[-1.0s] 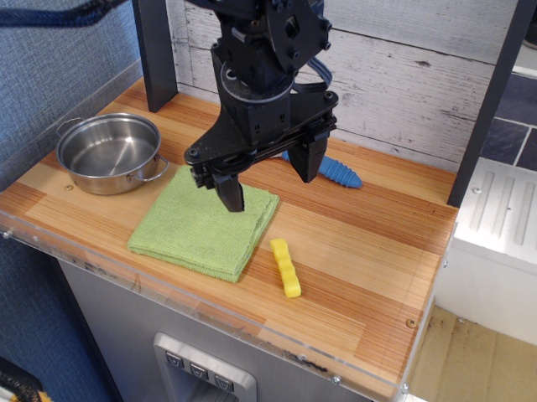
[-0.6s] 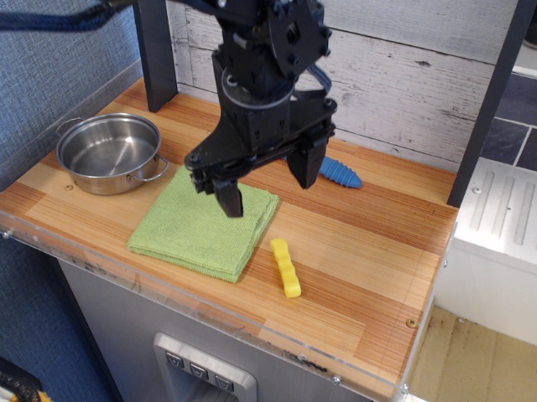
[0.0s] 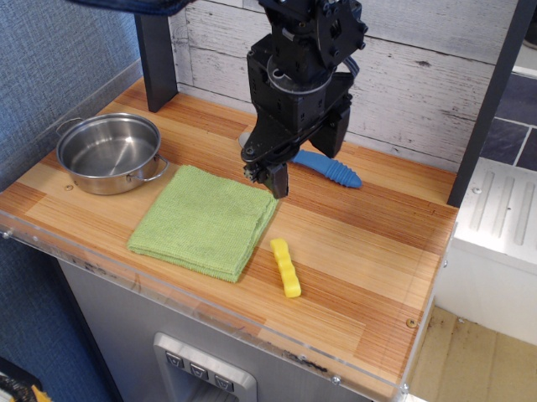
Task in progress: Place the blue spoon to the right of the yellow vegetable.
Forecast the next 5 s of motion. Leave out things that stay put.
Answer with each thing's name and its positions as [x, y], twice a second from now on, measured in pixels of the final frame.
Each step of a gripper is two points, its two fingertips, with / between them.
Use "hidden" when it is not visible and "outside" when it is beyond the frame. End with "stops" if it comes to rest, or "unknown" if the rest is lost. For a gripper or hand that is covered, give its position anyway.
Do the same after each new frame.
spoon with blue handle: [304, 162] [304, 162] [304, 162] [306, 161] [306, 162] [305, 159] [318, 131] [341, 153] [370, 204] [357, 229] [344, 255]
black robot gripper: [280, 197]/[331, 157] [288, 179]/[329, 141] [291, 176]/[323, 140] [307, 172]/[331, 141] [323, 178]/[335, 160] [321, 178]/[333, 160] [332, 152]/[342, 137] [351, 178]/[371, 165] [361, 229]/[402, 224] [341, 252]/[380, 255] [321, 276]/[357, 286]

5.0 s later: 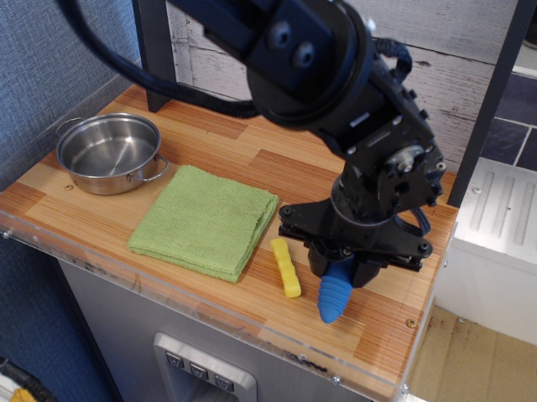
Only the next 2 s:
spoon with blue handle: [344, 255] [345, 269] stops
black robot gripper: [321, 276]/[357, 286] [320, 286]/[365, 296] [305, 284]/[373, 300] [300, 248]/[375, 260] [294, 218]/[375, 229]

